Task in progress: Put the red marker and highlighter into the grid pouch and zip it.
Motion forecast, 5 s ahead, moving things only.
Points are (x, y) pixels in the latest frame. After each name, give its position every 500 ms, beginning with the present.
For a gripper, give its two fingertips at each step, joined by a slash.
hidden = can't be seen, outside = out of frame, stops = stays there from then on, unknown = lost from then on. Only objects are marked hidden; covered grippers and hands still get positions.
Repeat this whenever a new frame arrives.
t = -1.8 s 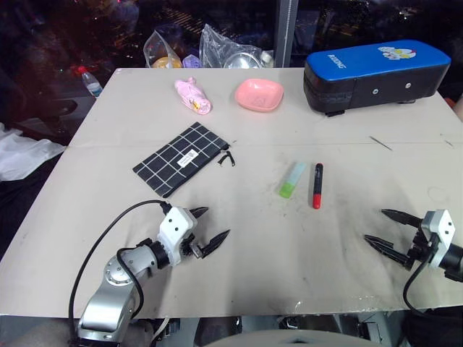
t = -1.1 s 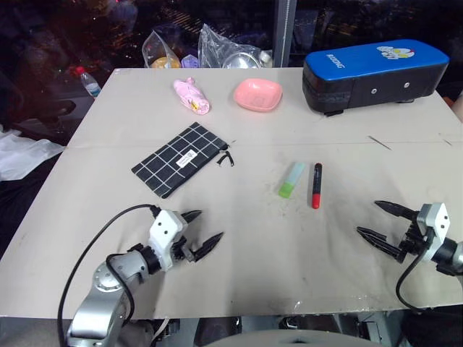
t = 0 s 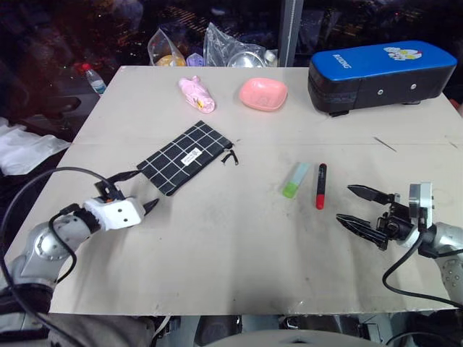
black grid pouch: (182, 159) (194, 150) (201, 138) (204, 134) (225, 143) (246, 152) (248, 151) (250, 150) (252, 152) (254, 153) (256, 155)
left gripper: (142, 171)/(159, 199) (167, 150)/(184, 176) (180, 132)/(196, 156) (193, 142)/(196, 146) (211, 150)/(214, 154) (229, 158)/(231, 161) (230, 158)/(233, 161) (234, 158)/(237, 162) (238, 159)/(241, 163) (239, 161)/(241, 164) (239, 163)/(242, 166)
right gripper: (336, 215)/(347, 187) (333, 215)/(347, 187) (333, 210)/(349, 182) (333, 202)/(350, 174) (303, 179)/(323, 158) (273, 156)/(295, 141) (276, 145)/(286, 139) (278, 146)/(281, 143) (269, 155)/(272, 152) (255, 166)/(258, 163) (242, 176)/(245, 173)

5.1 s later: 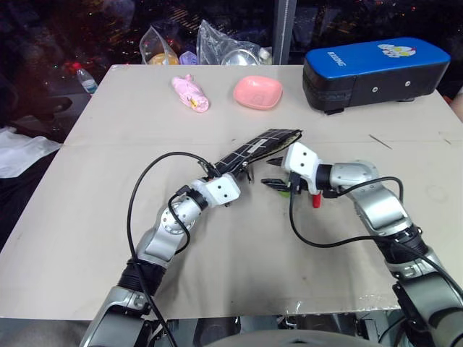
black grid pouch: (254, 152) (256, 141) (255, 142) (255, 145) (258, 145) (262, 144) (265, 144) (265, 145) (258, 141) (251, 139) (250, 140)
red and black marker: (318, 186) (318, 186) (313, 184) (311, 181) (310, 165) (309, 146) (296, 141) (270, 148) (255, 145) (248, 144) (246, 145)
left gripper: (238, 158)/(241, 162) (234, 150)/(237, 153) (232, 150)/(235, 153) (232, 153)/(234, 156) (234, 152)/(237, 155) (238, 151)/(241, 154) (242, 150)/(245, 153) (245, 150)/(248, 153) (235, 149)/(238, 151) (225, 148)/(228, 151) (224, 149)/(226, 152)
right gripper: (260, 181)/(266, 161) (313, 189)/(335, 177) (305, 187)/(315, 185) (306, 182)/(315, 180) (307, 167)/(313, 162) (308, 149)/(311, 140) (295, 145)/(297, 135) (265, 152)/(267, 145) (275, 152)/(292, 125) (270, 182)/(292, 168) (284, 183)/(296, 178)

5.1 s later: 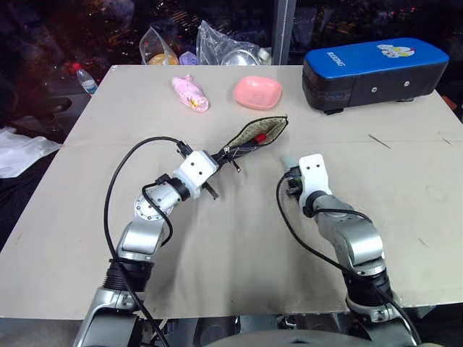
black grid pouch: (250, 140) (259, 142) (270, 142) (274, 144) (278, 146) (280, 147) (280, 147) (280, 148) (280, 151) (281, 155) (285, 153)
red and black marker: (246, 145) (255, 142) (265, 147) (269, 147) (272, 147) (273, 147) (273, 147) (273, 147) hidden hidden hidden
green highlighter: (292, 174) (323, 106) (304, 136) (296, 142) (288, 147) (285, 150) (285, 150) (289, 149) hidden hidden hidden
left gripper: (224, 150)/(226, 153) (235, 151)/(238, 154) (247, 151)/(250, 154) (251, 152)/(254, 155) (254, 152)/(257, 155) (255, 153)/(258, 155) (255, 153)/(258, 155) (255, 153)/(258, 155) (256, 155)/(259, 158) (257, 157)/(260, 160) (260, 156)/(263, 159)
right gripper: (288, 181)/(298, 178) (321, 119)/(333, 109) (307, 141)/(310, 126) (309, 143)/(316, 119) (311, 146)/(322, 113) (311, 145)/(328, 111) (287, 160)/(310, 143) (297, 153)/(309, 145) (287, 155)/(296, 148) (278, 158)/(283, 152) (292, 162)/(300, 144)

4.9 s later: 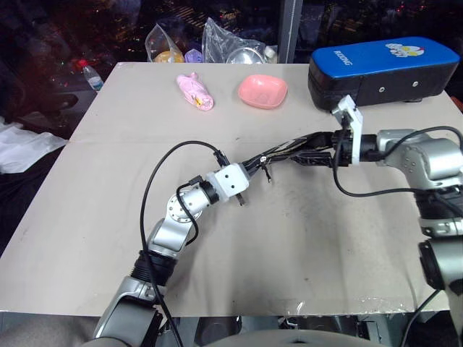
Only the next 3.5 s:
black grid pouch: (284, 153) (287, 153) (300, 166) (300, 165) (299, 164) (295, 162) (291, 160) (287, 159)
left gripper: (260, 155)/(263, 158) (260, 158)/(263, 160) (276, 169)/(279, 172) (276, 168)/(279, 171) (275, 168)/(278, 171) (271, 167)/(274, 170) (266, 167)/(269, 170) (263, 166)/(265, 170)
right gripper: (289, 158)/(298, 140) (301, 181)/(307, 160) (270, 198)/(286, 183) (272, 189)/(280, 181) (278, 182)/(281, 178) (303, 172)/(306, 169) (328, 162)/(331, 159) (336, 158)/(339, 155)

